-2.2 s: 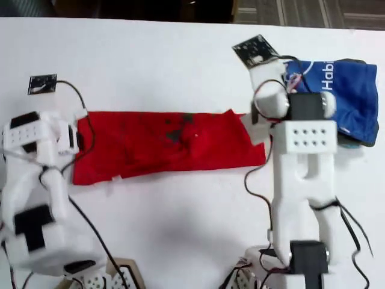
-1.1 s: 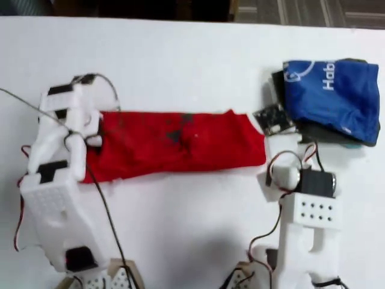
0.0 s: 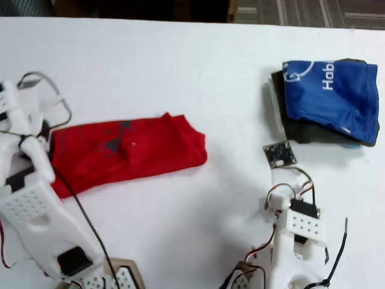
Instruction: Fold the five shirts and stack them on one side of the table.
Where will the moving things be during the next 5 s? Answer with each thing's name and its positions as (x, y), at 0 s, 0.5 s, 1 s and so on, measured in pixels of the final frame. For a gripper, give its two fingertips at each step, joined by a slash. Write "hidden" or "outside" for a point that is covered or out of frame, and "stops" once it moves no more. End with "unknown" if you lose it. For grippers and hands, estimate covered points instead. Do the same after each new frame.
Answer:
red shirt: (123, 153) (137, 146) (157, 144) stops
left gripper: (49, 143)/(46, 144) (118, 128)/(114, 128) (179, 131)/(176, 130) (164, 138)/(160, 137) (149, 145)/(144, 143) (143, 150)/(138, 148) (173, 148)/(168, 146) (186, 123)/(181, 121) (199, 117)/(192, 114) (195, 124)/(190, 121) (199, 172)/(192, 165)

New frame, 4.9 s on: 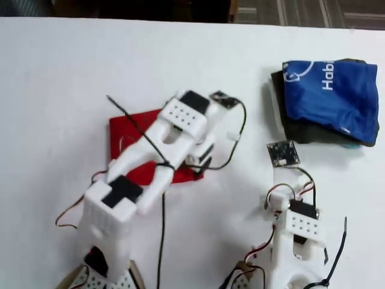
left gripper: (199, 173)/(191, 165) (198, 171)/(192, 166) (199, 167)/(196, 164) (206, 160)/(203, 157) (212, 159)/(208, 156) (213, 160)/(209, 157) (208, 162)/(203, 159) (180, 167)/(175, 164) (153, 172)/(147, 169) (133, 167)/(125, 164) (122, 146)/(112, 144)
right gripper: (266, 206)/(272, 204) (266, 206)/(272, 204) (266, 206)/(272, 204) (266, 206)/(272, 204) (266, 206)/(272, 204) (266, 206)/(272, 204) (266, 206)/(272, 204) (266, 206)/(272, 204) (266, 206)/(272, 204) (262, 195)/(269, 193) (254, 168)/(261, 166)

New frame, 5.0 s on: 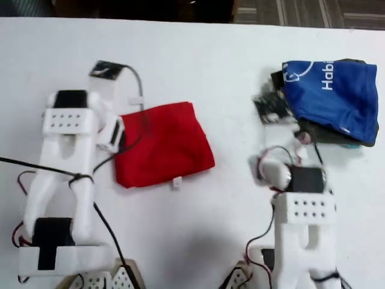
red shirt: (159, 145) (159, 145) (159, 145) (162, 145) (165, 145) (232, 97) (287, 75) (314, 88) (327, 91) (329, 93) (331, 94)
left gripper: (122, 146)/(112, 144) (97, 172)/(88, 172) (95, 175)/(86, 175) stops
right gripper: (254, 168)/(261, 166) (182, 123)/(189, 120) (160, 120)/(167, 117) (165, 122)/(171, 120) (171, 124)/(175, 122) (222, 91)/(225, 89) (287, 78)/(290, 76) (322, 87)/(326, 85) (341, 89)/(344, 87) (352, 88)/(355, 86) (362, 81)/(367, 81)

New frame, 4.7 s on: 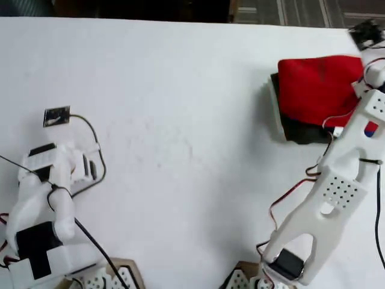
left gripper: (95, 175)/(86, 175) (95, 175)/(86, 175) (95, 175)/(86, 175) (95, 175)/(86, 175) (95, 175)/(86, 175) (95, 175)/(86, 175) (95, 175)/(86, 175) (95, 175)/(86, 175) (95, 175)/(86, 175) (92, 178)/(69, 179) (88, 181)/(51, 182)
right gripper: (356, 87)/(359, 85) (366, 77)/(373, 78) (336, 89)/(343, 88) (323, 86)/(329, 85) (310, 82)/(316, 81) (288, 108)/(292, 107) (322, 72)/(328, 71) (326, 92)/(331, 90) (343, 73)/(348, 72) (311, 110)/(317, 109) (280, 146)/(286, 146)

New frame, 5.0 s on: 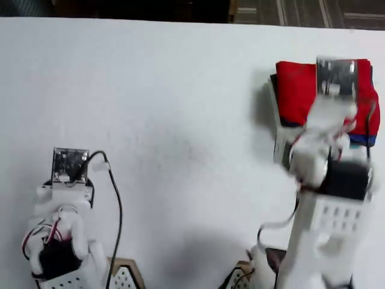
left gripper: (88, 181)/(51, 182) (97, 194)/(89, 197) (125, 194)/(117, 196) (126, 198)/(118, 199) stops
right gripper: (280, 146)/(286, 146) (259, 187)/(268, 186) (251, 195)/(259, 195) (252, 199)/(260, 199) stops

